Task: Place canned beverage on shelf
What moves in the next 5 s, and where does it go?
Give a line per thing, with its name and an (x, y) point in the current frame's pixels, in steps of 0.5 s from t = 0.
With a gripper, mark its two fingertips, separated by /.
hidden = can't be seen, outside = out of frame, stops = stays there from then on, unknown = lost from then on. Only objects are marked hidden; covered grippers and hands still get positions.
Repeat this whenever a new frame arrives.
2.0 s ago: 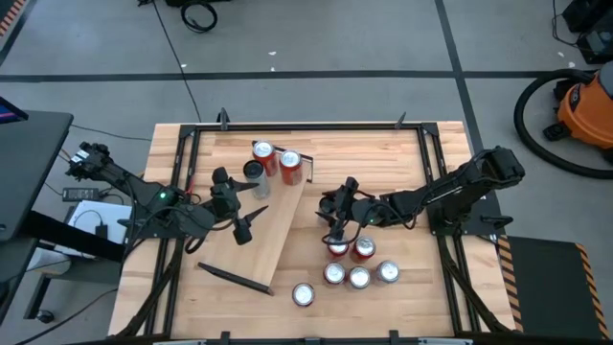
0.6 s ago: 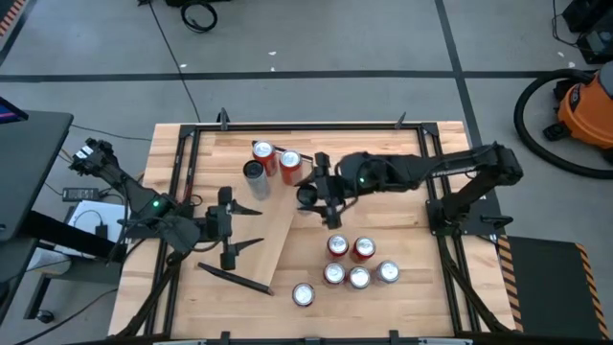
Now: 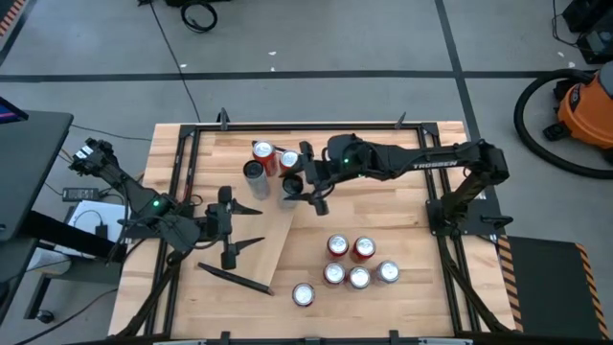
silver can with dark top: (292, 193) (294, 195) (313, 198) (329, 201) (333, 200) (332, 202) (335, 195) (337, 187) (337, 183) (337, 181) (339, 178)
robot's right gripper: (283, 200)/(278, 179) (288, 202)/(282, 181) (315, 211)/(309, 192) (325, 209)/(321, 191) (328, 209)/(325, 191) (324, 207)/(321, 183) (332, 205)/(330, 182) (348, 183)/(351, 162) (348, 193)/(355, 172) (334, 184)/(348, 167) (346, 179)/(359, 163)

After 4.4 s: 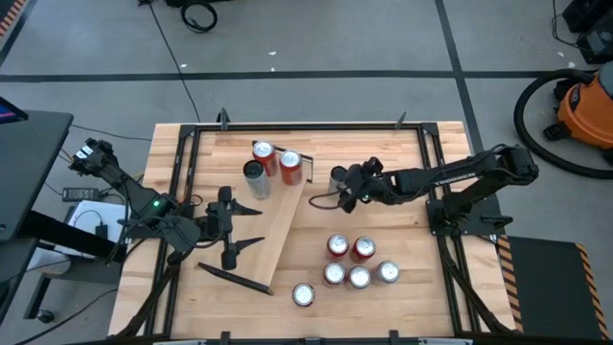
silver can with dark top: (337, 182) (338, 179) (340, 175) (341, 172) (341, 172) (340, 172) (340, 172) (338, 175) (334, 181) (325, 192) (311, 201)
robot's right gripper: (337, 187)/(350, 170) (341, 183)/(354, 166) (350, 181)/(363, 164) (340, 178)/(352, 161) (338, 173)/(347, 155) (332, 171)/(341, 153) (329, 170)/(338, 152) (329, 171)/(335, 157) (322, 178)/(326, 163) (313, 198)/(314, 180) (302, 203)/(301, 182)

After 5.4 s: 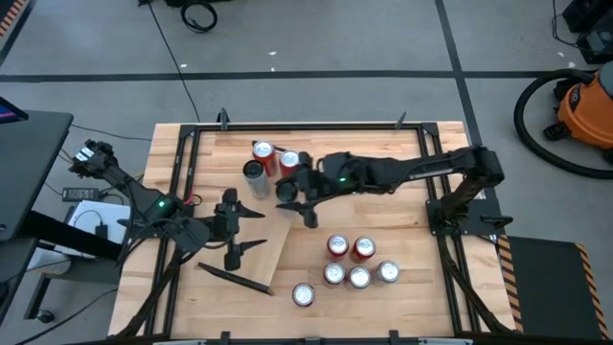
robot's left gripper: (265, 216)/(267, 240) (264, 219)/(265, 243) (264, 219)/(265, 243) (264, 219)/(265, 243) (263, 219)/(265, 243) (265, 213)/(267, 236) (266, 213)/(269, 236) (270, 209)/(272, 234) (271, 210)/(272, 236) (271, 210)/(272, 236) (271, 201)/(275, 226)
robot's right gripper: (275, 205)/(274, 184) (268, 198)/(267, 177) (268, 199)/(267, 176) (268, 199)/(266, 172) (269, 189)/(269, 160) (283, 187)/(283, 157) (328, 227)/(328, 202) (310, 226)/(310, 201) (308, 223)/(309, 198) (326, 242)/(320, 218) (331, 253)/(323, 229)

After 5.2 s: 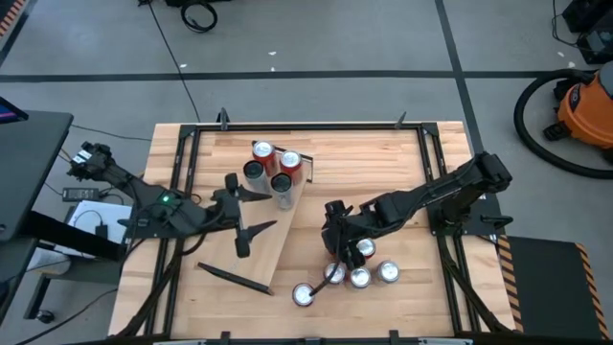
red soda can: (363, 250) hidden hidden hidden hidden hidden hidden hidden hidden (352, 218) hidden
robot's right gripper: (331, 253)/(323, 229) (332, 275)/(319, 251) (331, 281)/(318, 256) (350, 271)/(341, 245) (364, 258)/(359, 232) (364, 261)/(360, 235) (361, 246)/(361, 225) (352, 226)/(361, 207) (348, 225)/(355, 203) (357, 226)/(347, 202) (360, 225)/(347, 205)

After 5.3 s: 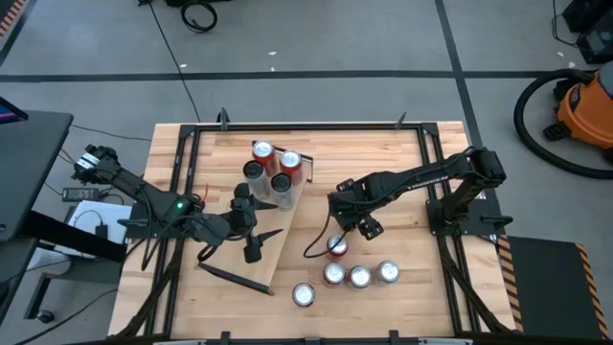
robot's right gripper: (360, 226)/(347, 206) (358, 228)/(347, 211) (353, 229)/(352, 209) (351, 230)/(350, 206) (346, 221)/(345, 195) (351, 219)/(349, 193) (357, 224)/(352, 198) (360, 225)/(357, 203) (351, 226)/(358, 208) (353, 225)/(353, 203) (355, 223)/(343, 203)

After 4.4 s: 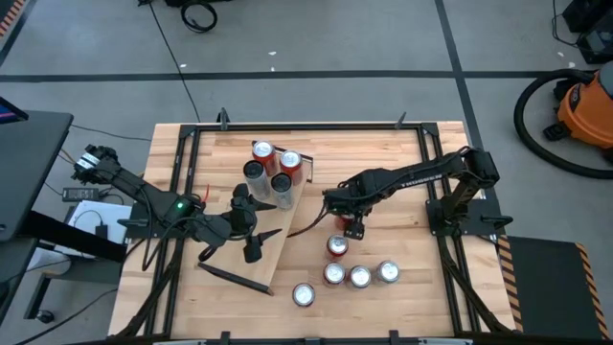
robot's right gripper: (352, 227)/(355, 205) (357, 222)/(346, 203) (353, 223)/(339, 204) (347, 226)/(344, 204) (341, 226)/(344, 203) (341, 224)/(340, 200) (355, 227)/(343, 205) (353, 228)/(345, 209) (347, 233)/(350, 209) (348, 230)/(338, 206) (346, 230)/(343, 210)

